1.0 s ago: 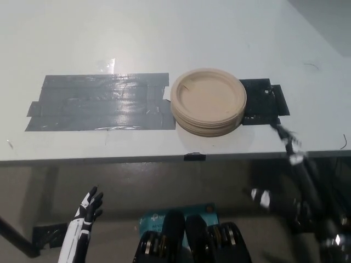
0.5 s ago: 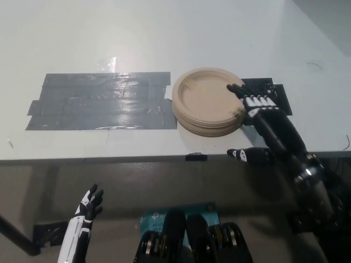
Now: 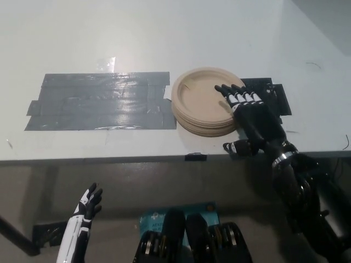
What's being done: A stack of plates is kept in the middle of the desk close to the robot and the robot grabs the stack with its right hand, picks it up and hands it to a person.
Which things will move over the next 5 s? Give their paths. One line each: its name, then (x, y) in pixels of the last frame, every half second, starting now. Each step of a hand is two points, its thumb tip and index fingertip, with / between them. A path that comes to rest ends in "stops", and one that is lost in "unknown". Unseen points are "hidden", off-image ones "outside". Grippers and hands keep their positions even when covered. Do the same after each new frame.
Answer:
stack of beige paper plates: (209, 102) (209, 102) (207, 99) (204, 92) (206, 94) (198, 83) (190, 65) (189, 60) hidden hidden hidden
left robot hand: (101, 207)/(101, 198) (101, 206)/(101, 197) (101, 205)/(101, 196) (101, 204)/(101, 195) (101, 203)/(101, 194) (101, 197)/(101, 188) (102, 192)/(101, 182) (105, 192)/(102, 181) (107, 192)/(105, 180) (106, 193)/(105, 182) (109, 190)/(106, 179)
right robot hand: (223, 146)/(214, 87) (225, 139)/(216, 83) (219, 132)/(207, 87) (209, 123)/(200, 97) (203, 125)/(198, 101) (190, 115)/(190, 88) (182, 100)/(183, 71) (178, 87)/(180, 51) (176, 77)/(178, 19) (190, 123)/(203, 53) (230, 218)/(262, 148)
human hand: outside outside outside outside outside (214, 5)/(198, 16) (201, 21)/(176, 29) (189, 37)/(171, 28) outside outside outside

